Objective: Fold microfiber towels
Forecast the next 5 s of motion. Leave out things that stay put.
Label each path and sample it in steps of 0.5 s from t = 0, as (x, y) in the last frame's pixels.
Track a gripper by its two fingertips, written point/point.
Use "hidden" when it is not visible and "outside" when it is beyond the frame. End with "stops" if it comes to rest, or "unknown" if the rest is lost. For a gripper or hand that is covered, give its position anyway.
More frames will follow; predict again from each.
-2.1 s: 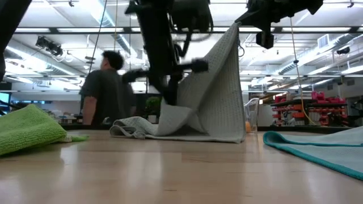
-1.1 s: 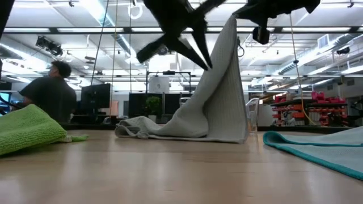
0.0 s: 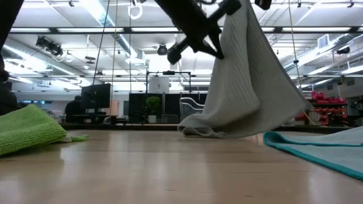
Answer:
grey waffle-weave towel: (243, 86) (234, 83) (218, 74) (230, 78) (240, 79) (237, 80) (230, 82) (225, 81) (220, 79) (216, 79) (217, 81)
robot's left gripper: (223, 57)/(225, 57) (243, 30)/(244, 28) (233, 61)/(234, 61) (224, 63)/(224, 63) (211, 46)/(212, 46) (211, 17)/(212, 15) (235, 30)/(236, 29) (238, 33)/(240, 31) (237, 36)/(242, 31) (238, 48)/(246, 40) (249, 68)/(257, 60)

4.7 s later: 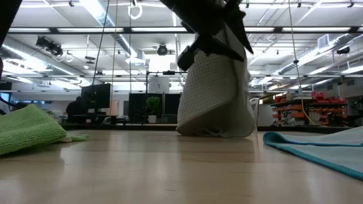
grey waffle-weave towel: (216, 80) (218, 82) (218, 81) (218, 79) (215, 76) (196, 67) (186, 43) (176, 42) (181, 39) (168, 37) (195, 36)
robot's left gripper: (246, 60)/(253, 53) (249, 71)/(257, 64) (252, 74)/(253, 73) (251, 57)/(252, 57) (225, 24)/(225, 24) outside outside outside outside outside outside
robot's right gripper: outside outside outside outside outside outside outside (245, 12)/(245, 12) (263, 10)/(262, 13) outside outside/(241, 3)

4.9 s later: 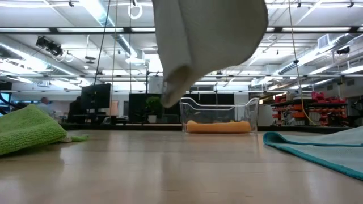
grey waffle-weave towel: (204, 35) (158, 41) (186, 45) (177, 48) (182, 47) (180, 46) (180, 41) (178, 39) (182, 39) (184, 43) (189, 52)
robot's right gripper: outside (226, 9)/(225, 17) (205, 24)/(208, 30) (212, 26)/(216, 31) (208, 28)/(212, 33) (209, 32)/(213, 36) (207, 38)/(211, 43) (208, 43)/(211, 47) (208, 44)/(210, 46) (217, 47)/(217, 47) (246, 30)/(246, 30)

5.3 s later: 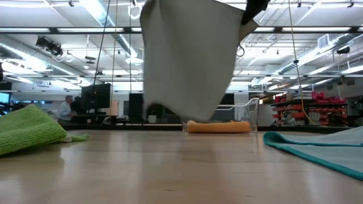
grey waffle-weave towel: (191, 58) (188, 61) (186, 64) (182, 70) (177, 79) (177, 88) (174, 102) (169, 114) (169, 120) (168, 124) (169, 129)
robot's left gripper: outside outside (140, 14)/(140, 13) (140, 8)/(140, 8) (127, 29)/(127, 29) (115, 43)/(116, 43) (97, 69)/(98, 69) (107, 97)/(108, 97) (111, 103)/(112, 103) (108, 113)/(110, 113) (109, 112)/(114, 113)
robot's right gripper: (243, 25)/(243, 25) (239, 26)/(239, 26) (235, 30)/(235, 30) (236, 31)/(236, 31) (246, 47)/(246, 47) (271, 68)/(271, 68) (272, 85)/(272, 85) (244, 97)/(244, 97) (237, 118)/(237, 118) (236, 118)/(237, 118) (232, 117)/(236, 118)

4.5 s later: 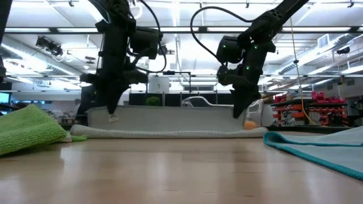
grey waffle-weave towel: (168, 124) (169, 129) (169, 132) stops
robot's left gripper: (108, 113)/(110, 113) (109, 112)/(114, 113) (94, 95)/(100, 96) (93, 91)/(98, 92) (84, 109)/(89, 109) (71, 117)/(80, 114) (75, 129)/(91, 121) (79, 138)/(96, 131) (88, 138)/(105, 132) (93, 140)/(108, 135) (98, 139)/(99, 138)
robot's right gripper: (236, 118)/(237, 118) (232, 117)/(236, 118) (255, 94)/(258, 97) (280, 80)/(286, 88) (270, 97)/(277, 108) (266, 105)/(273, 116) (261, 105)/(268, 117) (257, 96)/(262, 108) (257, 89)/(261, 101) stops

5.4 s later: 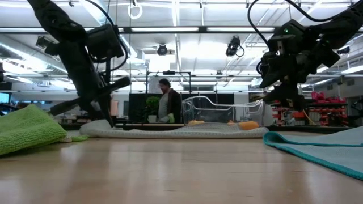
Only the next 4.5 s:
grey waffle-weave towel: (173, 131) (172, 128) (171, 125) (170, 124) (169, 122) (178, 124) (194, 125) (209, 125) (223, 125) (234, 125)
robot's left gripper: (111, 128)/(112, 128) (119, 113)/(119, 112) (118, 98)/(119, 98) (117, 97)/(118, 97) (130, 81)/(131, 81) (158, 85)/(158, 85) (197, 85)/(197, 84) (218, 91)/(218, 91) (220, 87)/(221, 87) (220, 88)/(220, 87)
robot's right gripper: (259, 88)/(263, 100) (266, 108)/(270, 115) (253, 123)/(253, 124) (239, 140)/(239, 140) (228, 139)/(228, 139) (233, 138)/(233, 138) (233, 139)/(233, 139) (237, 139)/(237, 139) (248, 138)/(248, 138) (263, 127)/(263, 127)

